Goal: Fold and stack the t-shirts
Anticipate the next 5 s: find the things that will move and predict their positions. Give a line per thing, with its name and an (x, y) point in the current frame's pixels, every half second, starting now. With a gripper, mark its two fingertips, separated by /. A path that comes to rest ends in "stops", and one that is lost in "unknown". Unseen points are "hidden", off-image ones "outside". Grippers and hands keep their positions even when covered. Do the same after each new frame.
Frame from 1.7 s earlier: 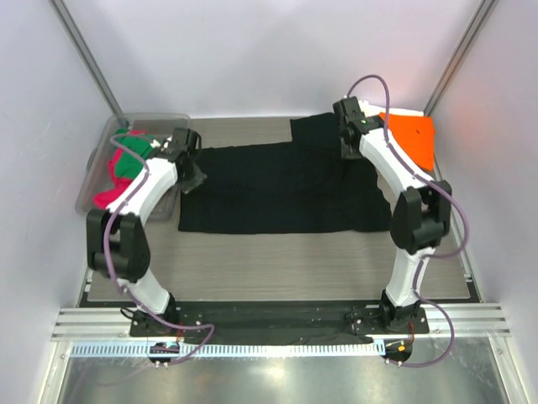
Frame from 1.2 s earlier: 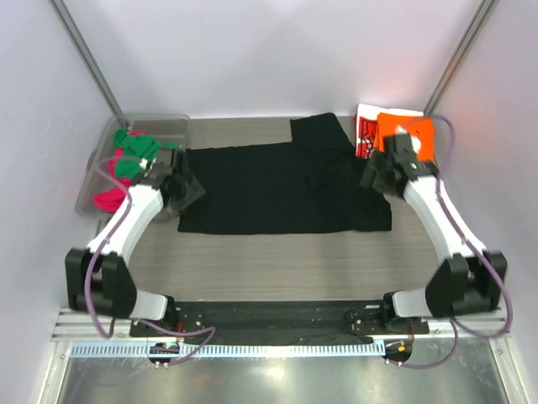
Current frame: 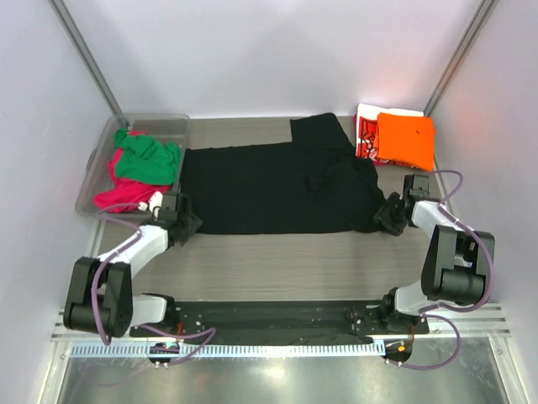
black t-shirt: (288, 183) (288, 188) (288, 201) (288, 217) (288, 217) (288, 217) (288, 217) (288, 217) (288, 217) (291, 219) (292, 224)
robot's left gripper: (190, 234)/(198, 224) (191, 212)/(191, 212) (185, 246)/(186, 246) (164, 269)/(179, 243) (154, 237)/(181, 220) (158, 230)/(184, 216) (157, 230)/(183, 216) (154, 230)/(181, 215) (165, 230)/(192, 216) (185, 198)/(209, 186) (201, 173)/(219, 166)
robot's right gripper: (373, 222)/(382, 229) (392, 215)/(393, 216) (389, 234)/(391, 238) (380, 224)/(399, 249) (331, 150)/(356, 160) (311, 136)/(333, 142) (309, 131)/(332, 135) (310, 134)/(311, 135) (333, 141)/(333, 141) (364, 133)/(364, 133) (378, 156)/(378, 156)

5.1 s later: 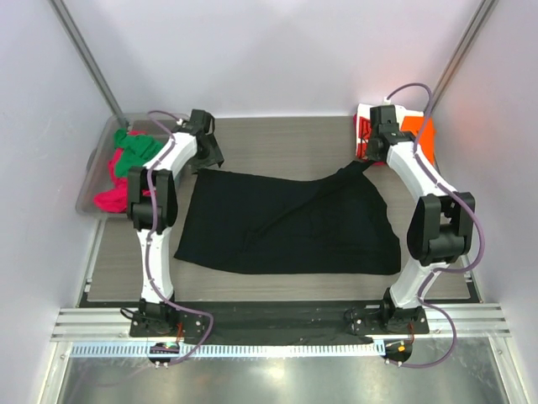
black t-shirt: (292, 224) (292, 223) (292, 222) (288, 216) (286, 223) (287, 230) (290, 236) (290, 237) (288, 228) (288, 218) (288, 209)
robot's left gripper: (202, 172)/(218, 166) (200, 172)/(214, 167) (206, 168)/(206, 168) (185, 164)/(185, 164) (181, 180)/(181, 180) (177, 191)/(177, 191) (174, 213)/(175, 213) (171, 216)/(191, 202) (207, 228)/(227, 222) (223, 253)/(243, 247) (277, 291)/(298, 284)
robot's right gripper: (377, 156)/(377, 156) (373, 158)/(374, 158) (371, 158)/(371, 158) (365, 140)/(366, 140) (366, 165)/(366, 166) (370, 220)/(370, 220) (383, 226)/(383, 226) (371, 216)/(385, 233) (340, 216)/(356, 231) (296, 158)/(310, 170) (279, 128)/(291, 140)

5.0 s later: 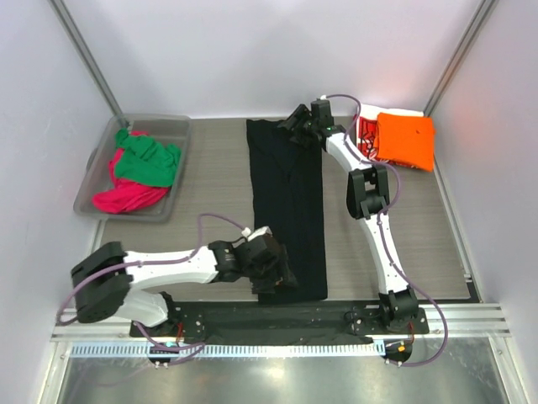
black t-shirt: (288, 208) (288, 208) (288, 208) (288, 208) (289, 210) (290, 218) (290, 218) (289, 213) (288, 195) (289, 182) (289, 178)
robot's left gripper: (275, 289)/(296, 282) (250, 257)/(277, 253) (232, 259)/(256, 256) (250, 280)/(271, 277) (277, 287)/(278, 287) (221, 303)/(243, 299) (243, 299)/(262, 297) (268, 297)/(268, 297) (260, 251)/(260, 251) (257, 200)/(257, 200) (257, 182)/(257, 182)
robot's right gripper: (279, 128)/(291, 140) (285, 121)/(300, 135) (318, 176)/(339, 187) (315, 280)/(331, 285) (318, 287)/(318, 287) (328, 294)/(328, 294) (325, 295)/(326, 295) (326, 295)/(327, 295) (324, 251)/(324, 251) (328, 195)/(328, 195) (320, 182)/(320, 182)

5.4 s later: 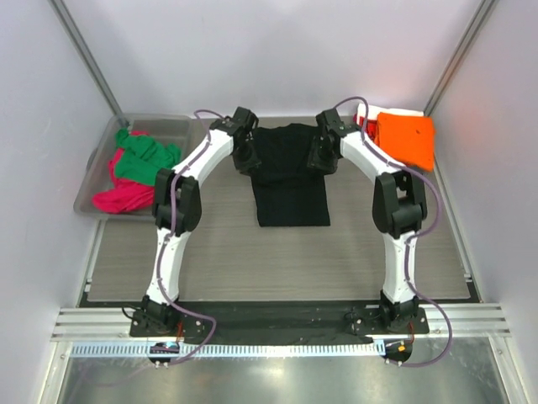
black t-shirt: (288, 175) (288, 175) (288, 175) (288, 175) (288, 174) (288, 174) (288, 174) (287, 180) (285, 197) (284, 207) (281, 208)
robot's left gripper: (253, 175)/(257, 174) (229, 180)/(245, 172) (220, 212)/(238, 206) (212, 225)/(230, 220) (221, 223)/(241, 214) (246, 224)/(263, 216) (262, 222)/(268, 219) (266, 220)/(266, 220) (263, 245)/(263, 245) (256, 239)/(256, 239) (248, 210)/(249, 210)
robot's right gripper: (311, 171)/(321, 174) (306, 159)/(324, 164) (282, 195)/(298, 197) (277, 170)/(293, 173) (301, 148)/(318, 156) (323, 214)/(344, 222) (321, 219)/(338, 226) (322, 222)/(324, 223) (329, 240)/(329, 240) (336, 239)/(337, 239) (330, 205)/(330, 205)

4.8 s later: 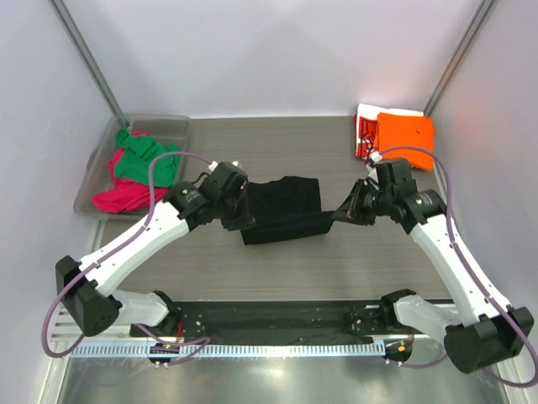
black t-shirt: (284, 210) (278, 206) (275, 198) (276, 185) (276, 184) (276, 184) (281, 193) (282, 195) (282, 195) (279, 196) (288, 190)
robot's left gripper: (254, 225)/(254, 225) (243, 199)/(243, 199) (239, 179)/(240, 179) (236, 160)/(243, 157) (219, 166)/(237, 156) (252, 201)/(265, 194) (243, 204)/(256, 199) (212, 175)/(234, 172) (184, 220)/(207, 218) (180, 227)/(203, 226) (175, 225)/(198, 222)
robot's right gripper: (335, 216)/(335, 216) (321, 189)/(322, 190) (311, 171)/(312, 172) (304, 155)/(309, 157) (298, 157)/(318, 165) (284, 194)/(293, 198) (292, 212)/(306, 219) (310, 185)/(334, 195) (317, 190)/(338, 201) (300, 183)/(312, 189) (304, 186)/(305, 186)

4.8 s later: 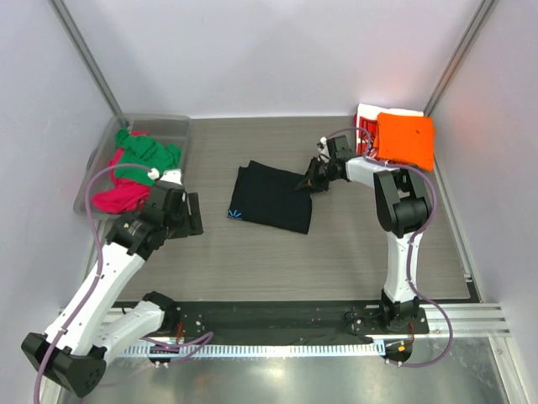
black t-shirt: (272, 197) (320, 176) (368, 152) (385, 124) (388, 122) (393, 122) (396, 127) (396, 132) stops
robot's right gripper: (298, 190)/(299, 191) (335, 173)/(336, 174) (373, 135)/(375, 135) (387, 99)/(390, 99) (387, 103)/(389, 103) (405, 101)/(407, 101) (419, 104)/(427, 103) (412, 104)/(440, 109) (385, 84)/(410, 98) (319, 211)/(343, 216) (329, 224)/(352, 232)

